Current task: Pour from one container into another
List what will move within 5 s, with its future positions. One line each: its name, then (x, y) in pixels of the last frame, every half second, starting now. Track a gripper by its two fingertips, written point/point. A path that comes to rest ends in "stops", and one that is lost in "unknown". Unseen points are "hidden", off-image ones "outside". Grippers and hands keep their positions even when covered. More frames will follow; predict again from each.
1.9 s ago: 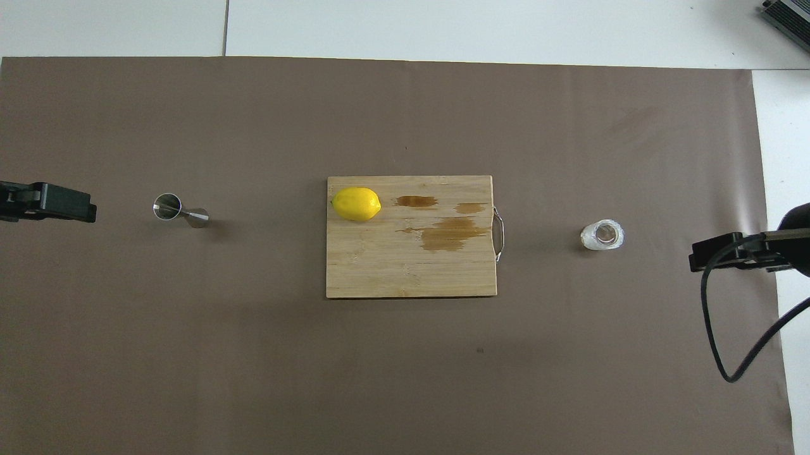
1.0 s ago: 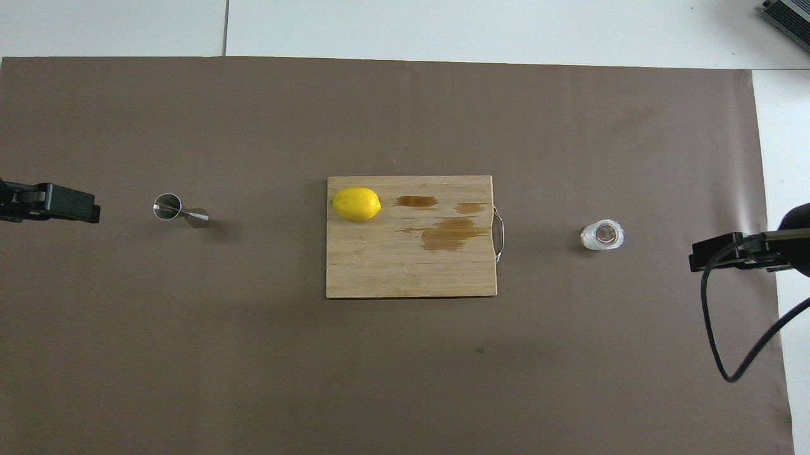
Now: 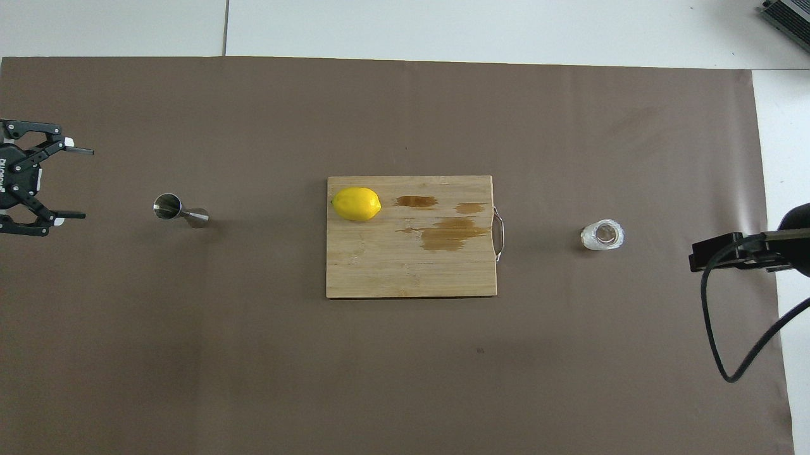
robot's left gripper: (86, 153)/(79, 211) (104, 154)/(109, 209) (106, 159)/(115, 208) (131, 167)/(140, 213) (157, 182)/(164, 227) (160, 187)/(167, 232) (162, 187)/(169, 233) (162, 190)/(171, 236) (163, 189)/(172, 233) (168, 190)/(177, 230) (172, 195)/(179, 224)

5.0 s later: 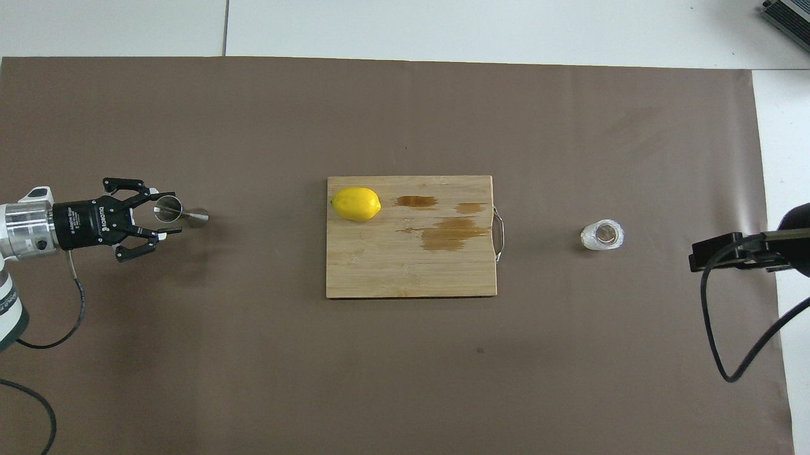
steel jigger: (180, 212) (178, 214) (178, 210) (220, 202) (257, 195) (344, 195) (408, 205) (427, 220) (437, 221) (446, 218) (448, 216)
robot's left gripper: (171, 194)/(178, 226) (173, 197)/(178, 222) (174, 193)/(179, 218) (228, 183)/(230, 209) (286, 166)/(291, 191) (353, 160)/(364, 183) (408, 187)/(424, 207) (429, 205)/(443, 225) (443, 203)/(456, 225) (446, 199)/(459, 220) (446, 197)/(459, 218)

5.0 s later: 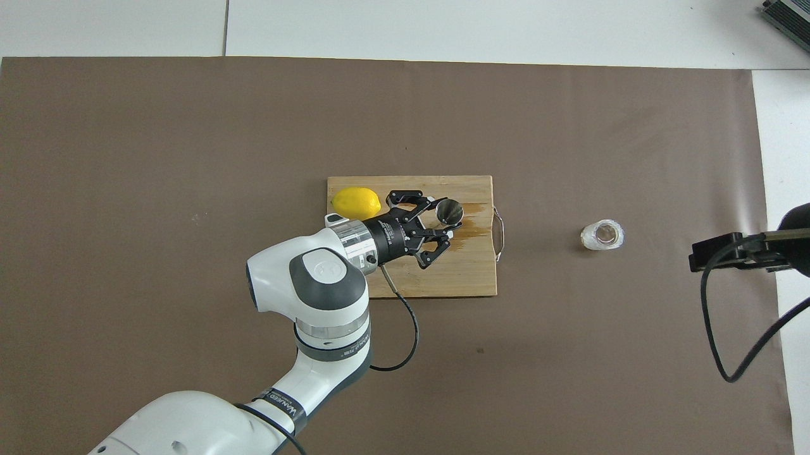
robot's left gripper: (446, 197)/(459, 218) (446, 197)/(458, 219) (445, 198)/(457, 219) (440, 192)/(458, 226) (432, 187)/(453, 231) (420, 182)/(436, 227) (399, 171)/(409, 218) (368, 173)/(368, 223) (313, 179)/(298, 227) (255, 172)/(228, 216) (222, 174)/(178, 203)
robot's right gripper: (767, 263)/(696, 263) (767, 264)/(696, 263) (767, 265)/(696, 265) (772, 264)/(700, 265) (796, 224)/(743, 261) (767, 205)/(749, 263) (704, 211)/(701, 261) (661, 204)/(657, 249) (616, 205)/(611, 249) (614, 216)/(612, 257) (601, 212)/(599, 254)

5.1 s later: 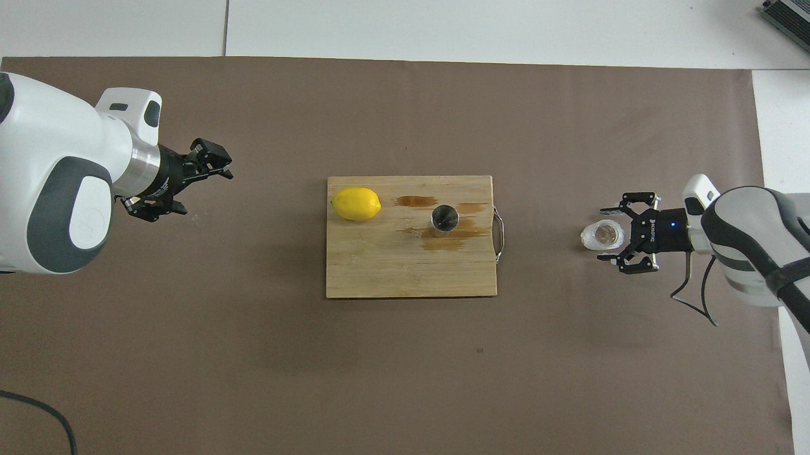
small clear glass: (602, 235) (602, 235) (602, 235) (600, 233) (600, 233) (553, 205) (517, 196) (503, 200) (473, 210) stops
robot's left gripper: (216, 176)/(169, 201) (180, 176)/(127, 190) (133, 175)/(72, 187) (98, 179)/(30, 189) (99, 190)/(28, 196) (84, 205)/(9, 211) (75, 209)/(1, 216) (82, 211)/(9, 218) (86, 212)/(12, 219) stops
robot's right gripper: (600, 212)/(598, 254) (600, 211)/(598, 253) (589, 217)/(588, 249) (587, 222)/(586, 244) (583, 219)/(582, 241) (537, 194)/(533, 218) (494, 190)/(490, 215) (476, 196)/(471, 221) stops

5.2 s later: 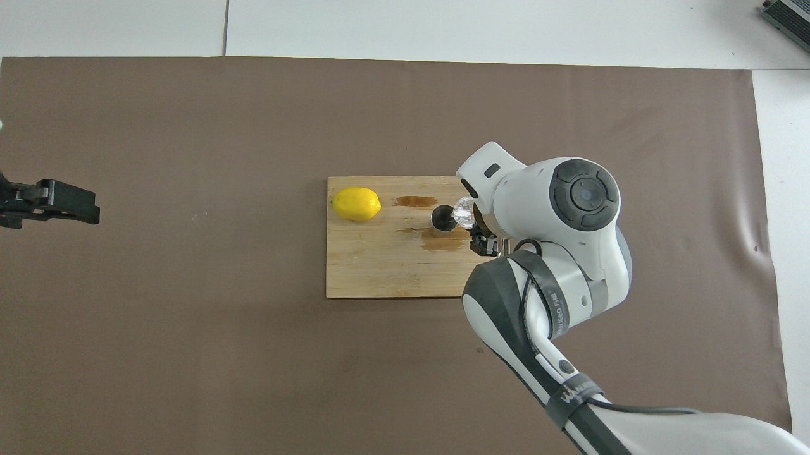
small clear glass: (468, 212) (468, 212) (468, 212) (471, 211) (472, 208) (479, 200) (524, 192) (585, 207) (593, 228) stops
robot's right gripper: (472, 199)/(471, 225) (472, 199)/(471, 225) (472, 199)/(471, 225) (473, 198)/(472, 224) (474, 198)/(471, 224) (480, 189)/(475, 215) (530, 173)/(526, 198) (573, 196)/(571, 220) (583, 216)/(581, 239) stops

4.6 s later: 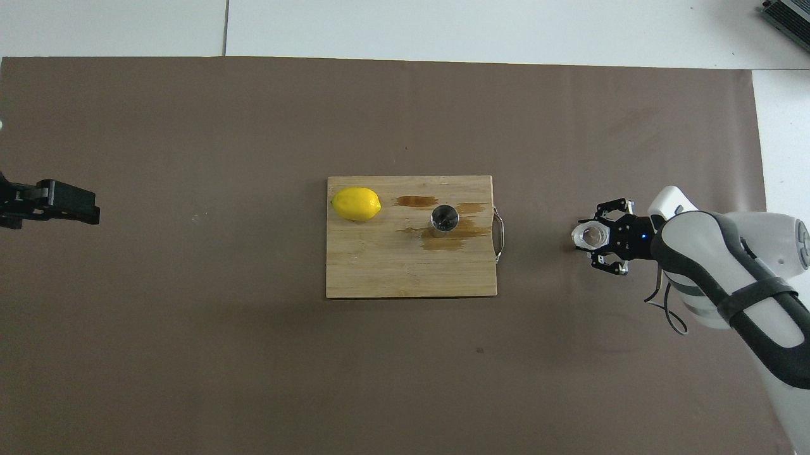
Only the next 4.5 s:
robot's right gripper: (580, 222)/(578, 245) (580, 219)/(577, 245) (584, 207)/(580, 250) (595, 211)/(592, 256) (633, 208)/(618, 251) (658, 221)/(626, 252) (676, 251)/(629, 260) (728, 252)/(668, 251) (780, 238)/(712, 236) (786, 221)/(717, 216)

